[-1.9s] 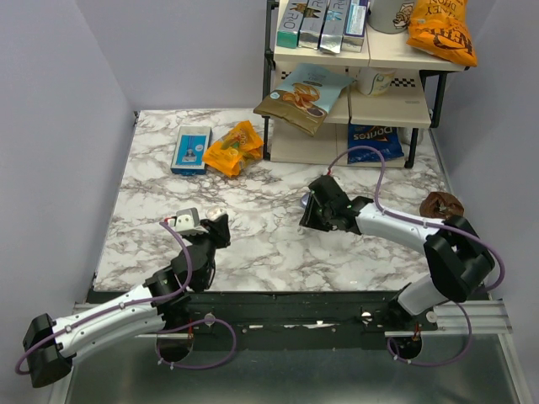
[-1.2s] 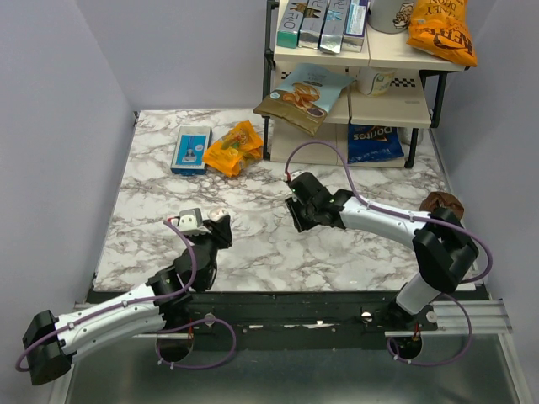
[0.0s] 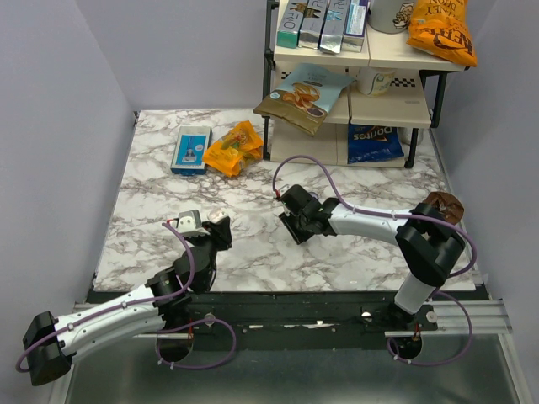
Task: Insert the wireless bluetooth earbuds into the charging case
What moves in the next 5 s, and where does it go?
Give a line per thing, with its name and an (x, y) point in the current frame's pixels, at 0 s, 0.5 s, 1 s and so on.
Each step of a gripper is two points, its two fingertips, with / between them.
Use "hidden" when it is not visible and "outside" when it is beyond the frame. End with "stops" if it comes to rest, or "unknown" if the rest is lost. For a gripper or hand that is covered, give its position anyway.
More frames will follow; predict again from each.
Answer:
white charging case: (217, 217) (217, 217) (217, 217) (217, 217) (218, 218) (218, 218) (218, 218) (220, 218) (237, 219) (281, 231) (295, 254)
white earbud: hidden hidden hidden hidden hidden hidden hidden hidden (296, 221) (310, 238) (307, 253)
robot's left gripper: (221, 218)/(227, 216) (221, 218)/(227, 217) (222, 218)/(228, 217) (222, 219)/(228, 218) (222, 220)/(228, 218) (221, 220)/(228, 219) (222, 220)/(228, 219) (222, 220)/(229, 219) (237, 219)/(243, 220) (285, 233)/(287, 240) (297, 254)/(297, 262)
robot's right gripper: (295, 237)/(302, 232) (295, 237)/(302, 231) (294, 235)/(302, 229) (293, 234)/(301, 228) (292, 234)/(301, 228) (294, 232)/(303, 225) (299, 229)/(304, 225) (302, 225)/(302, 225) (294, 214)/(294, 214) (313, 237)/(313, 237) (310, 253)/(310, 253)

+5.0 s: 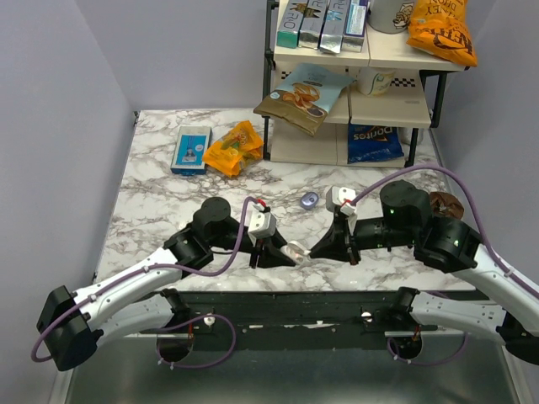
white earbud: (307, 252) (302, 260) (297, 258) (294, 257) (293, 257) (291, 258) hidden hidden hidden hidden hidden
robot's left gripper: (297, 255)/(296, 263) (300, 262)/(298, 270) (301, 262)/(298, 269) (300, 262)/(298, 269) (299, 263)/(297, 270) (298, 262)/(296, 270) (299, 259)/(297, 267) (298, 255)/(297, 263) (296, 245)/(296, 253) stops
robot's right gripper: (310, 253)/(310, 253) (304, 260)/(304, 260) (298, 254)/(298, 254) (294, 254)/(294, 254) (293, 257)/(293, 257) (291, 259)/(291, 256) (290, 262)/(292, 250) (306, 231)/(311, 223) (300, 227)/(304, 222) (297, 236)/(300, 230) (298, 237)/(301, 231)

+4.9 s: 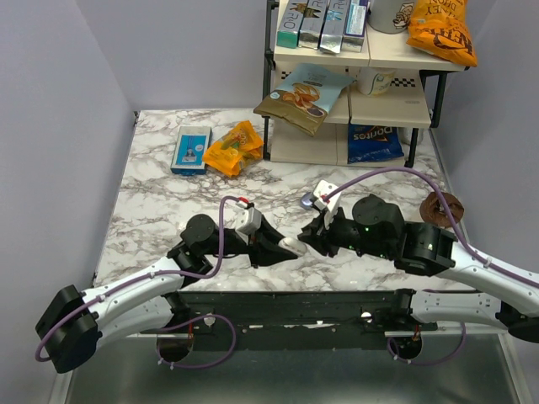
white charging case: (292, 247) (291, 240) (291, 236) (290, 239) (288, 245) (289, 245) (288, 243) (286, 246) stops
robot's right gripper: (297, 237)/(301, 231) (294, 243)/(297, 236) (298, 239)/(304, 229) (298, 237)/(305, 227) (299, 236)/(306, 226) (301, 244)/(302, 241) (290, 253)/(290, 253) (288, 249)/(288, 249) (288, 249)/(288, 249) (291, 250)/(292, 248) (298, 249)/(300, 243)

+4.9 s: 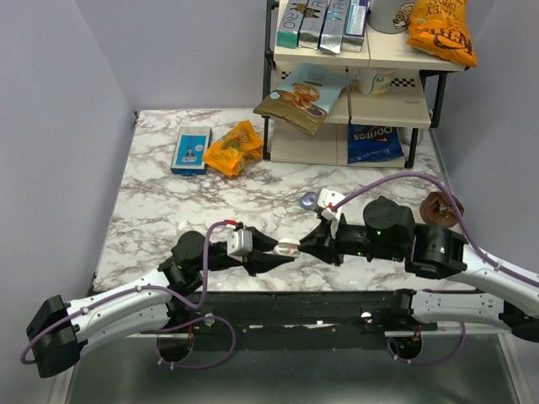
robot's right gripper: (298, 247)/(300, 243) (298, 251)/(300, 244) (305, 254)/(306, 246) (299, 262)/(301, 252) (299, 256)/(301, 247) (295, 252)/(297, 247) (296, 250)/(296, 250) (302, 247)/(302, 247) (303, 245)/(303, 245) (303, 245)/(304, 241) (317, 233)/(322, 222)

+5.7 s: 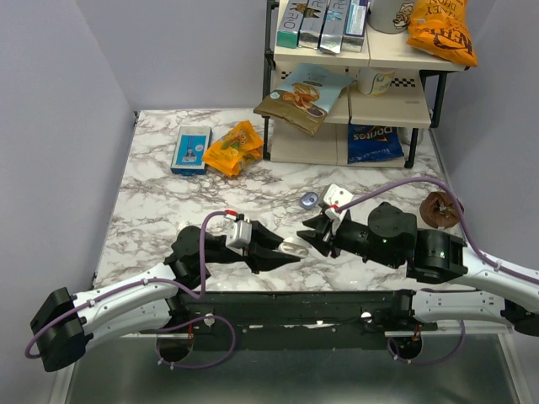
white charging case: (294, 247) (293, 249) (290, 248) (289, 247) (290, 249) (290, 255) stops
robot's left gripper: (301, 248)/(300, 257) (301, 249)/(301, 258) (299, 247)/(299, 256) (298, 245)/(298, 254) (297, 248)/(298, 256) (295, 254)/(295, 263) (299, 258)/(299, 267) (299, 259)/(299, 268) (299, 259)/(299, 268) (299, 258)/(299, 267) (299, 254)/(299, 263)
robot's right gripper: (297, 232)/(302, 224) (293, 239)/(296, 231) (301, 238)/(309, 222) (293, 252)/(299, 234) (296, 244)/(303, 227) (304, 251)/(307, 239) (290, 270)/(290, 264) (291, 263)/(291, 257) (290, 258)/(291, 252) (289, 254)/(289, 254) (291, 250)/(291, 250)

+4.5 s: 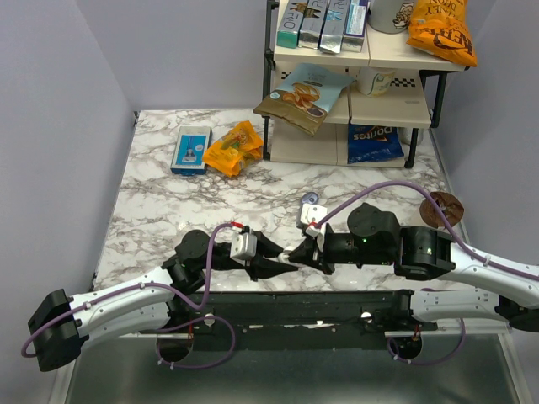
robot's right gripper: (289, 254)/(289, 254) (291, 250)/(291, 250) (291, 249)/(291, 249) (295, 248)/(295, 248) (291, 252)/(291, 252) (291, 253)/(291, 253) (292, 259)/(292, 259) (293, 267)/(294, 257) (302, 255)/(302, 251) (305, 246)/(307, 238) (304, 265)/(304, 260)

